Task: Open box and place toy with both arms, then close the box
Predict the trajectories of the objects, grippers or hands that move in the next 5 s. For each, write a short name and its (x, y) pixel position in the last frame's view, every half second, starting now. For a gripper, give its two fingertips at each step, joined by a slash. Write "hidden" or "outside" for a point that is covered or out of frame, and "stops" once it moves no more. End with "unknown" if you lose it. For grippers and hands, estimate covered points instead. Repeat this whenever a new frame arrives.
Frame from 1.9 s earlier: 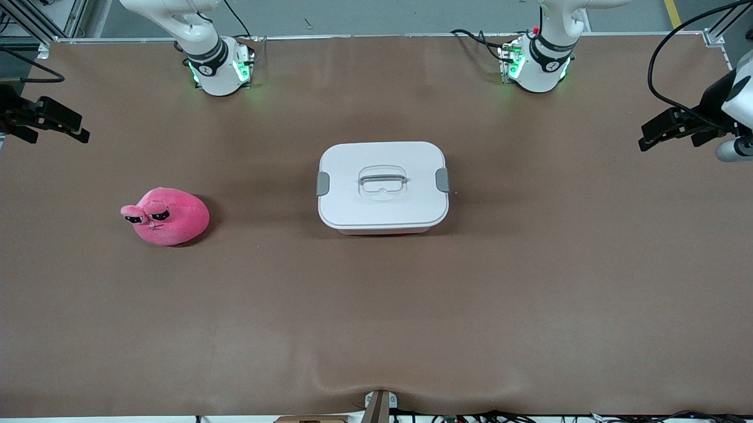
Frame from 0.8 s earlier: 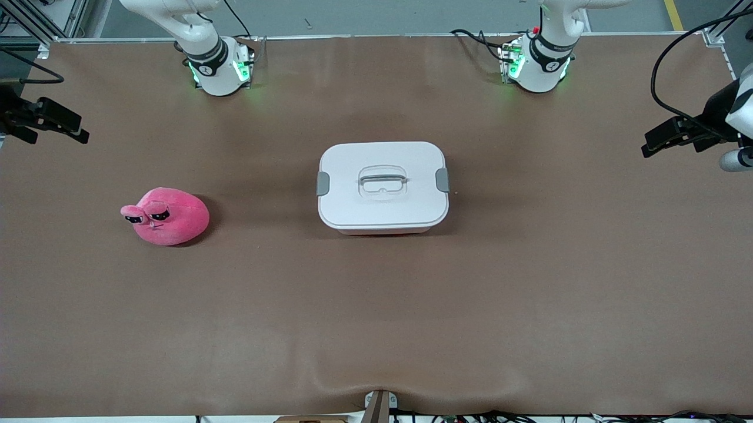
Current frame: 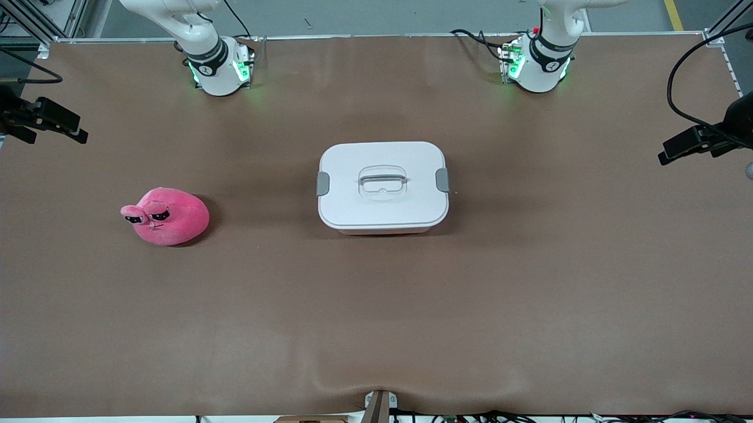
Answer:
robot's left gripper: (663, 161)/(710, 153) (665, 173)/(709, 162) (656, 179)/(695, 159) (624, 187)/(660, 164) (597, 194)/(628, 168) (562, 199)/(589, 168) (532, 205)/(556, 173) (506, 203)/(527, 169) (476, 202)/(492, 166) (448, 202)/(459, 165) (428, 199)/(434, 162)
robot's right gripper: (37, 139)/(84, 139) (37, 140)/(85, 140) (42, 145)/(89, 145) (51, 154)/(96, 154) (58, 162)/(102, 162) (74, 175)/(116, 176) (107, 212)/(147, 211) (118, 221)/(158, 219) (128, 214)/(167, 207) (138, 210)/(174, 201) (142, 210)/(177, 201)

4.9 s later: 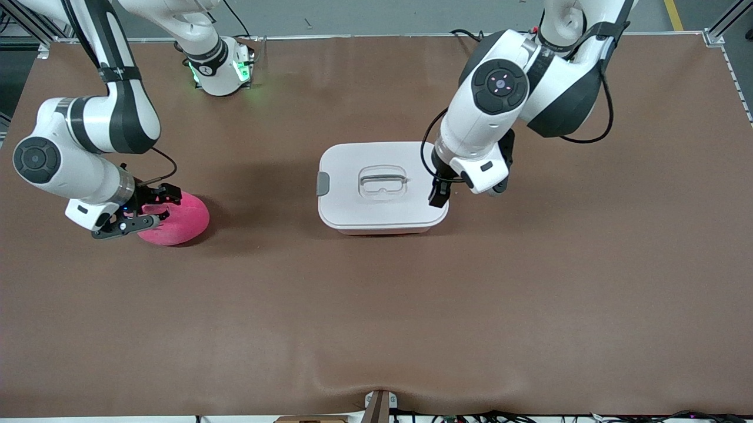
pink plush toy: (168, 216) (168, 216) (168, 216) (168, 216) (168, 216) (171, 216) (174, 216) (174, 216) (171, 226) (180, 245) (212, 241)
white box lid with grey handle: (382, 184) (382, 184) (382, 184) (382, 184) (382, 184) (382, 184) (382, 184) (382, 184) (381, 184) (379, 181) (403, 191)
robot's left gripper: (433, 199)/(440, 162) (412, 196)/(416, 160) (395, 193)/(396, 159) (387, 193)/(388, 160) (386, 194)/(385, 162) (384, 191)/(383, 169) (383, 182)/(383, 178) (383, 181)/(383, 179) (381, 179)/(381, 176) (378, 175)/(378, 173) (390, 181)/(390, 179)
robot's right gripper: (141, 210)/(176, 201) (139, 211)/(174, 201) (135, 210)/(170, 201) (139, 210)/(174, 201) (144, 211)/(179, 201) (148, 211)/(180, 202) (162, 208)/(172, 205) (163, 209)/(168, 207) (146, 215)/(151, 213) (156, 228)/(161, 224) (198, 225)/(202, 220)

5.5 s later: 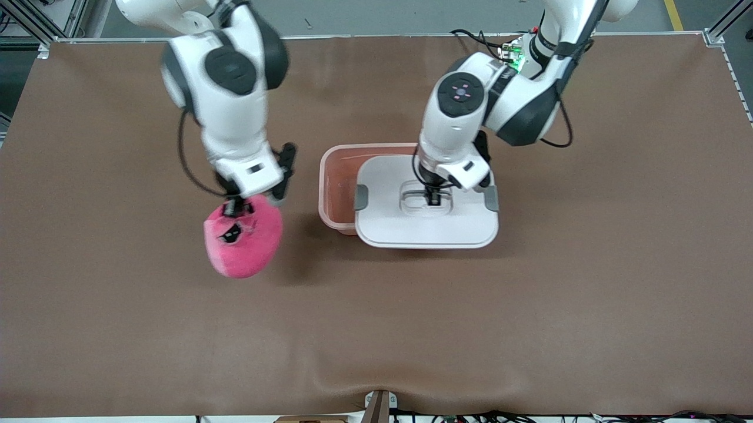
pink plush toy: (244, 236) (277, 202) (294, 191) (306, 187) (333, 187) (359, 193) (366, 197) stops
white box lid with grey handle: (426, 201) (472, 213) (507, 223) (538, 232) (555, 237) (556, 239) (555, 239) (553, 239) (522, 229) (486, 217) (447, 205)
robot's left gripper: (426, 195)/(426, 193) (476, 209)/(476, 206) (521, 220)/(521, 217) (548, 228)/(549, 225) (566, 233)/(566, 231) (563, 233)/(563, 230) (563, 233)/(563, 230) (562, 233)/(562, 230) (528, 226)/(528, 223) (491, 211)/(491, 209) (449, 196)/(449, 194)
robot's right gripper: (237, 214)/(239, 209) (278, 178)/(278, 173) (307, 166)/(306, 162) (327, 160)/(325, 156) (340, 168)/(333, 149) (333, 170)/(328, 139) (222, 214)/(242, 178) (86, 227)/(129, 196) (53, 180)/(105, 166) (54, 155)/(104, 151) (29, 146)/(78, 146)

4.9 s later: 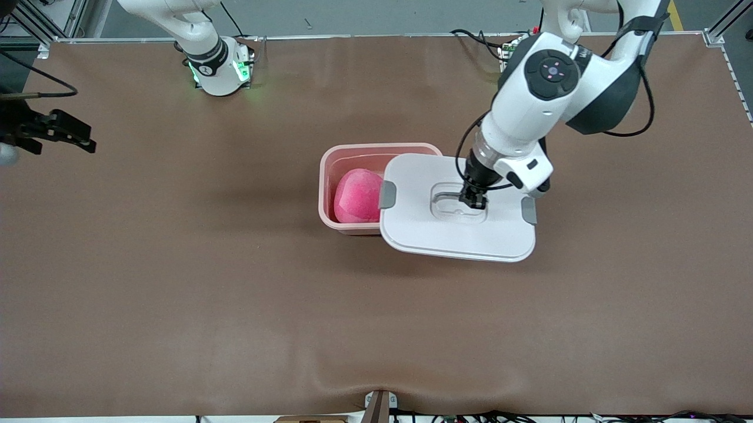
white box lid with grey handle: (458, 208) (423, 197) (401, 189) (393, 186) (385, 183) (382, 180) (383, 180) (385, 185) stops
robot's left gripper: (461, 200)/(461, 197) (425, 190)/(425, 187) (403, 183)/(403, 181) (388, 179)/(388, 177) (384, 178)/(384, 175) (383, 174)/(383, 172) (385, 173)/(385, 171) (384, 180)/(384, 177) (387, 185)/(387, 183) (386, 186)/(386, 183) (380, 182)/(380, 179)
robot's right gripper: (40, 149)/(90, 148) (30, 145)/(80, 145) (32, 143)/(81, 143) (38, 144)/(87, 143) (37, 143)/(85, 141) (33, 143)/(81, 141) (29, 138)/(77, 137) (25, 137)/(73, 136) (13, 135)/(61, 136) stops

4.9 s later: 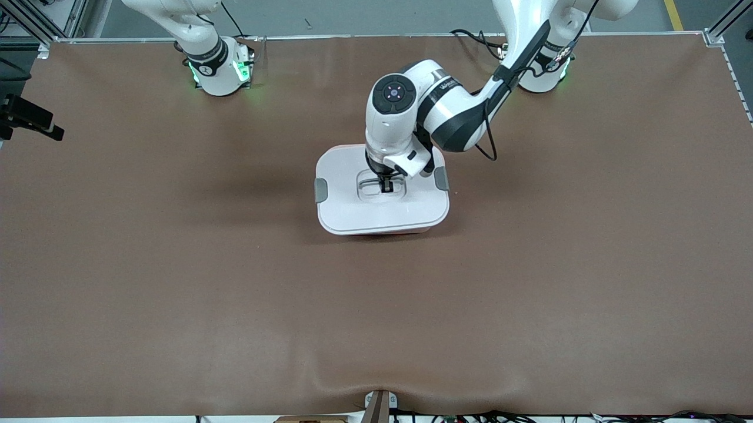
robot's left gripper: (382, 182)/(381, 180) (379, 184)/(379, 182) (380, 183)/(380, 181) (386, 181)/(386, 179) (382, 181)/(382, 178) (383, 180)/(383, 178) (382, 179)/(382, 177) (383, 178)/(383, 176) (382, 180)/(381, 170) (388, 186)/(387, 154) (409, 199)/(412, 165)

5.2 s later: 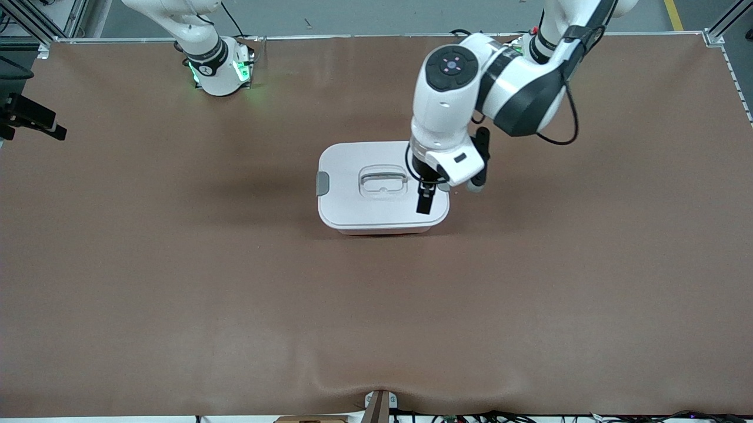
robot's left gripper: (422, 210)/(428, 175) (451, 227)/(461, 192) (496, 243)/(512, 209) (543, 236)/(570, 206) (593, 214)/(629, 194) (646, 179)/(688, 163) (672, 139)/(719, 126) (668, 130)/(717, 121) (663, 134)/(713, 126) (663, 135)/(713, 129) (660, 139)/(711, 136)

